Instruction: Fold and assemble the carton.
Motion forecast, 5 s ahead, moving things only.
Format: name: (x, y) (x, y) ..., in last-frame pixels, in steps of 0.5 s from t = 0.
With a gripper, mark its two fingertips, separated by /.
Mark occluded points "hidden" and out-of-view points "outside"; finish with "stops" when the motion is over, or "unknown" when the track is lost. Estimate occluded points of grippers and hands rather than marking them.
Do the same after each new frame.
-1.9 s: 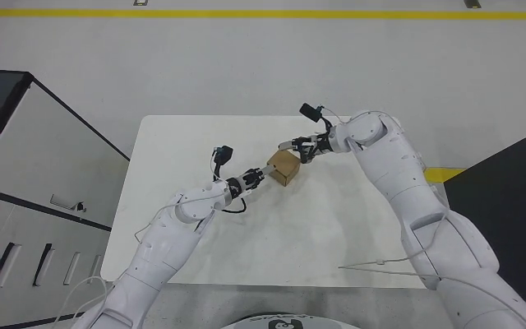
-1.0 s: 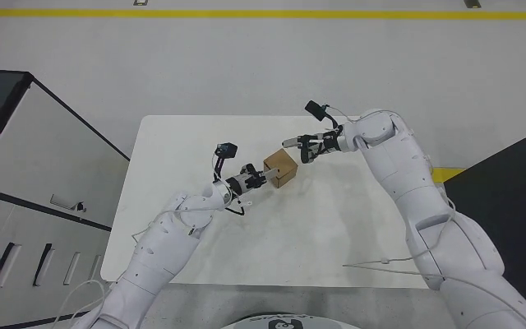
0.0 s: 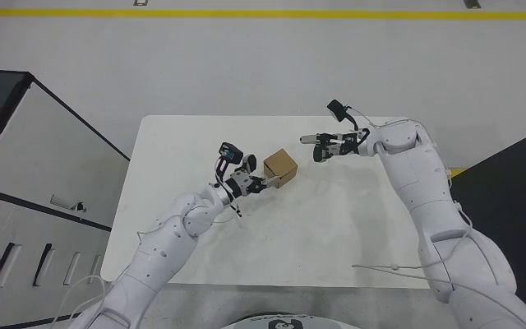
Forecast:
brown cardboard carton: (280, 169) (280, 169) (280, 169) (280, 169) (281, 168) (281, 167) (281, 168) (280, 169) (277, 164) (270, 161) (273, 166)
robot's left gripper: (254, 158)/(282, 180) (256, 155)/(283, 187) (254, 155)/(281, 188) (257, 156)/(284, 188) (260, 157)/(286, 188) (261, 156)/(287, 187) (269, 161)/(282, 176) (267, 163)/(279, 183) (266, 158)/(278, 180) (254, 148)/(265, 181) (257, 146)/(268, 184)

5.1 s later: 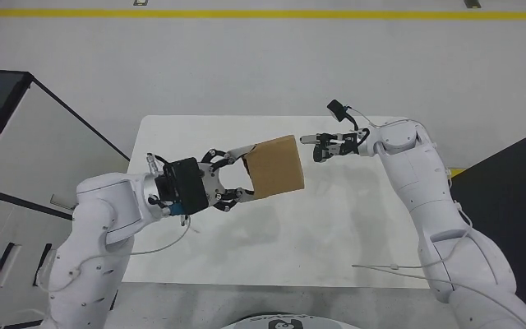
brown cardboard carton: (274, 167) (270, 167) (271, 165) (277, 159) (278, 154) (276, 144) (273, 134) (268, 125) (258, 117) (248, 109) (240, 105)
robot's left gripper: (257, 148)/(268, 189) (252, 148)/(263, 192) (253, 147)/(265, 192) (255, 138)/(268, 191) (259, 135)/(272, 183) (259, 133)/(272, 182) (256, 117)/(268, 165) (255, 125)/(258, 158) (245, 112)/(252, 141) (246, 124)/(244, 138) (226, 124)/(226, 123)

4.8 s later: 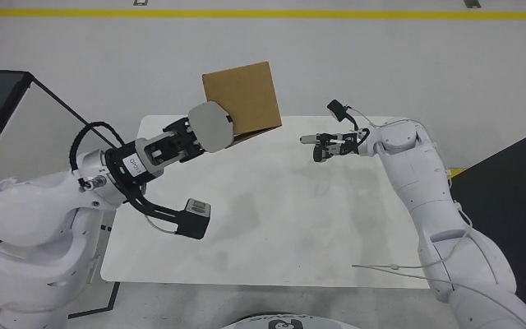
brown cardboard carton: (242, 104) (238, 108) (234, 112) (228, 116) (221, 116) (218, 106) (220, 105) (226, 113) (230, 120) (223, 119) (216, 118)
robot's left gripper: (231, 119)/(228, 121) (225, 123)/(226, 124) (206, 96)/(226, 126) (206, 105)/(227, 146) (196, 102)/(223, 149) (194, 99)/(214, 141) (199, 102)/(208, 129) (216, 119)/(214, 134) (224, 128)/(208, 126) (220, 127)/(191, 112) (218, 131)/(177, 108)

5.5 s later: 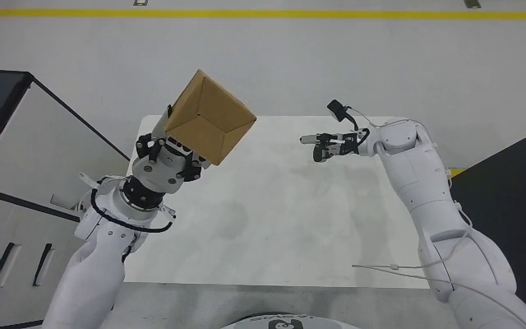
brown cardboard carton: (210, 118) (199, 109) (188, 100) (182, 94) (209, 113) (219, 120) (222, 138) (207, 153) (196, 152) (208, 136) (230, 129)
robot's left gripper: (219, 139)/(177, 111) (219, 147)/(179, 114) (206, 138)/(177, 109) (201, 131)/(174, 105) (219, 138)/(177, 107) (224, 140)/(185, 115) (229, 168)/(187, 148) (218, 167)/(170, 144) (216, 166)/(169, 144) (218, 145)/(179, 128) (228, 142)/(197, 125)

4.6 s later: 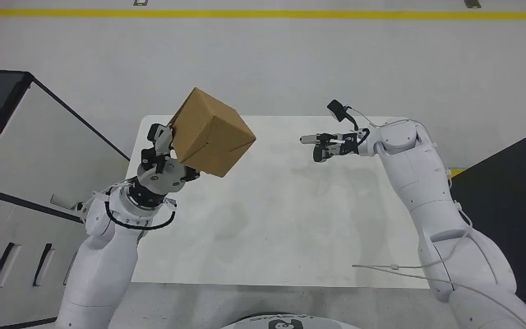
brown cardboard carton: (211, 132) (235, 128) (244, 129) (252, 137) (255, 139) (254, 145) (253, 134) (256, 129) (252, 127) (242, 121) (237, 123)
robot's left gripper: (218, 146)/(179, 130) (234, 141)/(208, 124) (236, 137)/(221, 127) (233, 131)/(234, 146) (230, 119)/(238, 154) (230, 124)/(241, 172) (232, 117)/(246, 162) (240, 112)/(252, 155) (244, 115)/(250, 147) (234, 127)/(238, 147) (222, 141)/(229, 142)

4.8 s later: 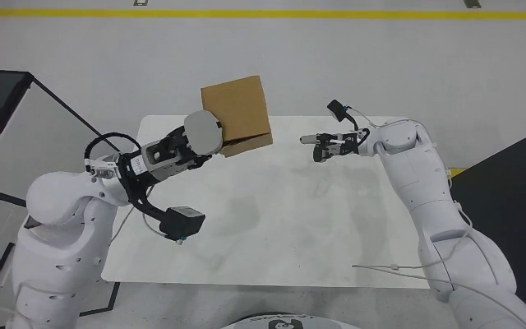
brown cardboard carton: (237, 116) (238, 135) (238, 140) (227, 141) (220, 141) (230, 138) (234, 131) (226, 123) (220, 124) (225, 129) (229, 127)
robot's left gripper: (222, 126)/(234, 138) (227, 157)/(226, 146) (228, 161)/(225, 144) (216, 167)/(209, 135) (211, 176)/(203, 141) (226, 151)/(223, 142) (225, 141)/(225, 151) (205, 118)/(218, 145) (199, 111)/(220, 146) (207, 120)/(225, 157) (212, 115)/(231, 149)

